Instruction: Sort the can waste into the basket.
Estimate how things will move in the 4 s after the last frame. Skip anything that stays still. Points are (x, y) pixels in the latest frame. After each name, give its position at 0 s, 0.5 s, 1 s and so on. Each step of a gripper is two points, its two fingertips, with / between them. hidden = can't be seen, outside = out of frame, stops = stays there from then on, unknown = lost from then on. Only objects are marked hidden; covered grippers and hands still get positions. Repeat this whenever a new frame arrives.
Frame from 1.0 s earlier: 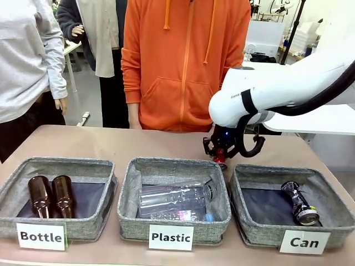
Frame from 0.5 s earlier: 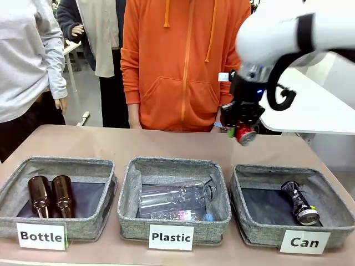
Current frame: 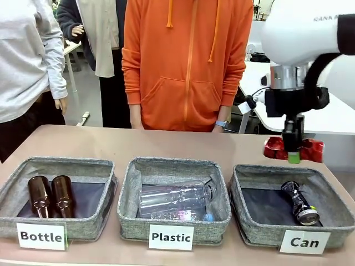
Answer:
crushed red can: (293, 150) (297, 152) (284, 174) (267, 204) stops
robot gripper with green fingertips: (294, 163)/(292, 156) (297, 165)/(296, 158) (296, 170)/(295, 162) (295, 169)/(292, 163) (289, 162)/(287, 157) (299, 157)/(303, 139) (310, 151)/(319, 121) (320, 146)/(334, 103) (322, 146)/(336, 103)

